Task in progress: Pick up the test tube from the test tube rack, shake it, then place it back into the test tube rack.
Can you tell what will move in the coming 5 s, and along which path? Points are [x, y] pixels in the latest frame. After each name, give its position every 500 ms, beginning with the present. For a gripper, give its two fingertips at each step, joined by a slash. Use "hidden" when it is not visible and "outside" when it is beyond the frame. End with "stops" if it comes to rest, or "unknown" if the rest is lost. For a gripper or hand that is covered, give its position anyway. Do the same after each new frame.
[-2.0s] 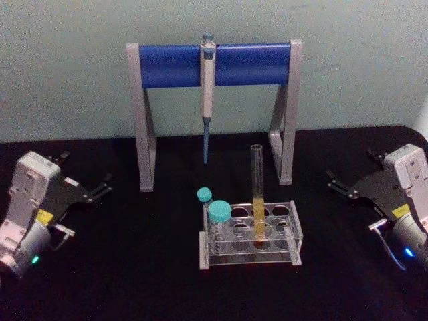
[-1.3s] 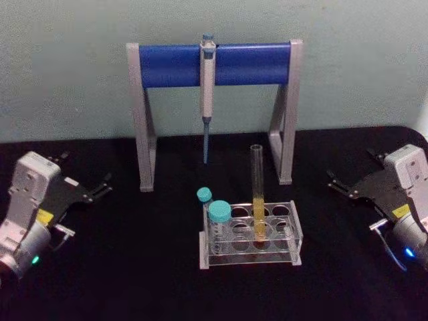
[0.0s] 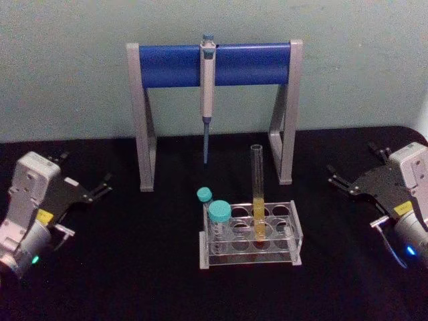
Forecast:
glass test tube with yellow liquid: [258, 195] [258, 195] [258, 195] [258, 195] [258, 195] [258, 195] [258, 195] [260, 194] [263, 194] [263, 190] [267, 178]
robot's right gripper: [333, 167]/[371, 146] [311, 167]/[348, 139] [280, 180]/[311, 150] [256, 172]/[286, 148] [246, 174]/[275, 153] [243, 177]/[273, 156] [243, 177]/[272, 156] [249, 172]/[266, 160] [255, 169]/[262, 163] [255, 169]/[262, 163] [259, 156]/[266, 151]

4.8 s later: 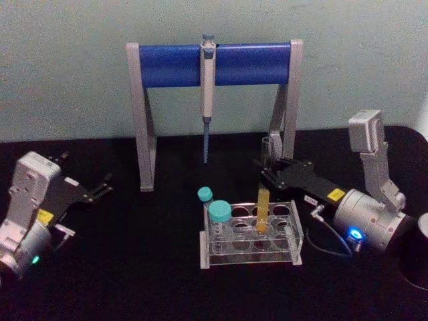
glass test tube with yellow liquid: [264, 185] [272, 167] [280, 149] [274, 147] [275, 165] [294, 163] [297, 145] [285, 145] [291, 170] [322, 144] [296, 132]
robot's right gripper: [258, 162]/[265, 157] [265, 140]/[273, 135] [279, 120]/[288, 114] [273, 123]/[281, 116] [261, 144]/[268, 136] [289, 150]/[297, 141] [298, 116]/[307, 109] [274, 118]/[282, 112] [283, 146]/[288, 138] [315, 124]/[323, 117] [292, 110]/[300, 104]

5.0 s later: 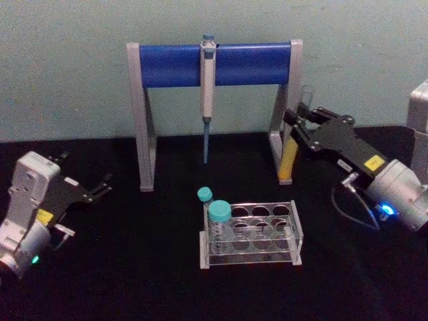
glass test tube with yellow liquid: [296, 132] [270, 162] [271, 154] [273, 147] [274, 146] [288, 165] [302, 151] [294, 151] [280, 157] [270, 165] [265, 173]
robot's right gripper: [292, 110]/[300, 104] [264, 136]/[270, 129] [302, 143]/[309, 136] [306, 111]/[315, 105] [267, 121]/[274, 114] [279, 144]/[285, 136] [304, 126]/[312, 119] [286, 130]/[293, 123] [276, 134]/[283, 127] [264, 145]/[271, 138] [258, 153]/[265, 146]

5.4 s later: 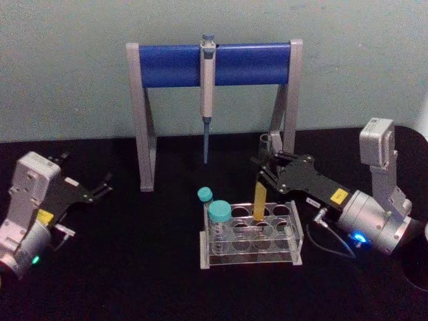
glass test tube with yellow liquid: [262, 177] [261, 183] [260, 187] [261, 190] [260, 193] [260, 194] [258, 196] stops
robot's right gripper: [255, 157]/[262, 150] [253, 163]/[260, 156] [252, 168]/[259, 161] [252, 170]/[259, 164] [252, 172]/[258, 166] [251, 174]/[257, 167] [249, 175]/[255, 169] [248, 176]/[255, 169] [249, 176]/[255, 169] [244, 180]/[258, 165] [239, 186]/[264, 159]

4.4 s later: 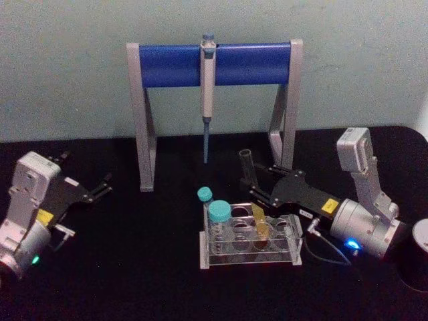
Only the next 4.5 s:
robot's right gripper: [245, 179]/[257, 166] [239, 185]/[263, 160] [238, 184]/[264, 156] [272, 130]/[309, 108] [302, 153]/[339, 139] [302, 163]/[339, 150] stops

